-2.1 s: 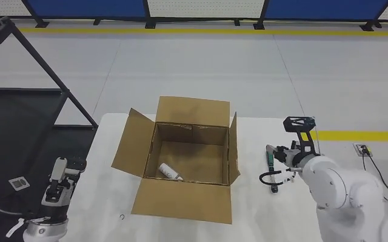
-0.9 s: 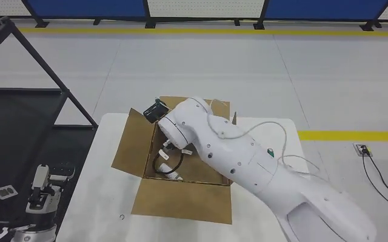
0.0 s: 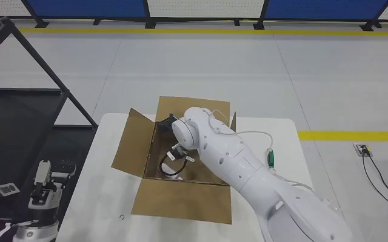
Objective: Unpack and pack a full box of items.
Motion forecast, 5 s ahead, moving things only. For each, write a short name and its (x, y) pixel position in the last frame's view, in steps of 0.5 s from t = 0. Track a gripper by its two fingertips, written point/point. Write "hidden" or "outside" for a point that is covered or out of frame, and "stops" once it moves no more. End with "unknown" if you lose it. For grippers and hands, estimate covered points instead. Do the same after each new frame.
robot's left gripper: (66, 161)/(43, 163) (69, 154)/(50, 150) (74, 153)/(58, 148) (89, 159)/(92, 152) (102, 163)/(121, 163) (114, 162)/(118, 162) (119, 168)/(119, 168) (119, 176)/(119, 176) (103, 173)/(107, 173) (76, 165)/(61, 162) (76, 162)/(59, 158)
robot's right gripper: (168, 162)/(198, 143) (173, 172)/(198, 152) (181, 181)/(202, 156) (182, 177)/(202, 154) (183, 176)/(203, 153) (182, 177)/(202, 155) (181, 178)/(200, 154) (176, 181)/(193, 155) (171, 183)/(189, 156) (172, 184)/(192, 158) (174, 184)/(193, 158)

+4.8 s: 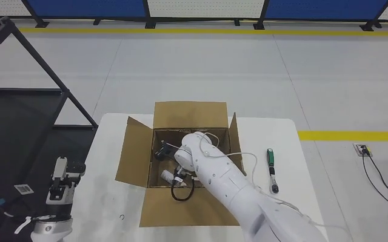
small white bottle: (172, 178) (174, 175) (175, 173) (175, 175) (174, 176) (176, 172) (182, 169) (190, 168) (193, 169) (192, 171) (190, 168)
robot's left gripper: (76, 163)/(60, 159) (76, 162)/(59, 158) (77, 164)/(61, 161) (75, 166)/(58, 164) (74, 168)/(56, 166) (73, 168)/(54, 167) (79, 164)/(63, 164) (79, 165)/(63, 165) (80, 167)/(66, 167) (78, 170)/(63, 171) (77, 172)/(62, 172)
robot's right gripper: (173, 185)/(193, 159) (176, 179)/(197, 155) (177, 185)/(194, 157) (178, 186)/(188, 164) (180, 185)/(186, 170) (182, 178)/(185, 171) (184, 171)/(187, 165) (197, 171)/(200, 165) (192, 181)/(203, 159) (193, 180)/(199, 166) (192, 176)/(196, 169)

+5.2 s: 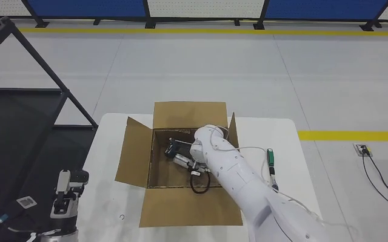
small white bottle: (188, 164) (181, 153) (189, 155) (231, 143) (272, 152) (277, 161) (282, 169) (282, 172) stops
robot's left gripper: (78, 171)/(63, 172) (85, 168)/(72, 170) (87, 169)/(73, 170) (99, 166)/(88, 167) (107, 163)/(99, 163) (111, 161)/(107, 160) (113, 161)/(109, 160) (113, 162)/(110, 161) (111, 163)/(107, 162) (110, 162)/(105, 162) (100, 162)/(91, 164)
robot's right gripper: (190, 170)/(193, 163) (181, 157)/(185, 150) (186, 161)/(192, 153) (227, 147)/(237, 143) (272, 163)/(281, 162) (276, 173)/(284, 173) (279, 177)/(287, 178) (275, 179)/(287, 181) (273, 178)/(290, 180) (269, 171)/(301, 176) (252, 165)/(283, 158)

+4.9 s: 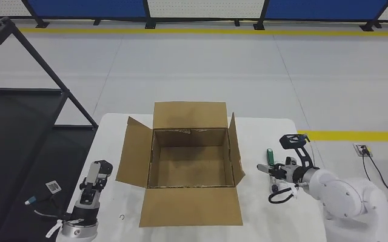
robot's left gripper: (103, 162)/(95, 164) (80, 165)/(63, 170) (81, 165)/(63, 170) (80, 164)/(64, 167) (78, 163)/(61, 167) (77, 163)/(60, 166) (81, 161)/(65, 164) (93, 159)/(79, 162) (97, 162)/(85, 166) stops
robot's right gripper: (256, 167)/(289, 163) (242, 165)/(270, 153) (243, 162)/(264, 159) (240, 164)/(240, 164) (230, 165)/(230, 165) (236, 158)/(236, 158) (265, 163)/(287, 164) (271, 169)/(305, 175) (267, 173)/(301, 174) (274, 174)/(295, 174) (273, 176)/(296, 176)

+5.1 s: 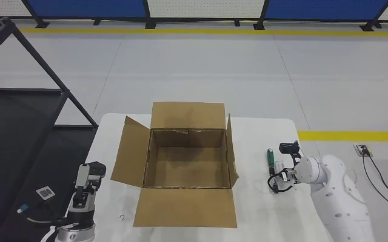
small white bottle: (281, 173) (285, 169) (287, 161) (265, 141) (225, 138) (218, 137) (185, 137) (184, 144) (183, 150) (182, 156) (181, 163)
robot's left gripper: (96, 163)/(83, 167) (96, 163)/(83, 166) (96, 164)/(83, 167) (89, 166)/(73, 170) (76, 169)/(54, 175) (86, 162)/(69, 164) (69, 167)/(47, 170) (69, 169)/(48, 173) (69, 174)/(48, 178) (68, 176)/(47, 181) (71, 174)/(51, 179)
robot's right gripper: (274, 176)/(297, 176) (274, 177)/(298, 178) (282, 165)/(290, 166) (257, 143)/(266, 140) (221, 143)/(230, 138) (218, 134)/(227, 130) (169, 150)/(175, 142) (177, 166)/(182, 159) (185, 172)/(189, 165) (182, 175)/(190, 163) (179, 170)/(189, 156)

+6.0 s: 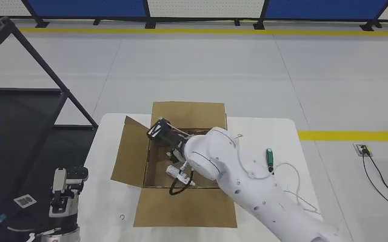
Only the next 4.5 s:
green-handled ratchet wrench: (271, 171) (271, 171) (271, 171) (271, 171) (271, 171) (272, 169) (272, 165) (265, 133) (195, 138) (176, 152)
robot's left gripper: (77, 167)/(58, 171) (82, 165)/(65, 167) (89, 161)/(74, 163) (93, 160)/(80, 161) (90, 163)/(77, 165) (91, 163)/(78, 165) (89, 163)/(76, 165) (89, 163)/(75, 165) (81, 167)/(63, 171) (77, 170)/(57, 175)
robot's right gripper: (167, 157)/(181, 140) (207, 134)/(240, 119) (261, 153)/(288, 151) (264, 173)/(281, 173) (263, 169)/(281, 171) (263, 168)/(277, 170) (270, 168)/(271, 168) (266, 133)/(268, 133) (195, 136)/(196, 134) (174, 158)/(175, 157)

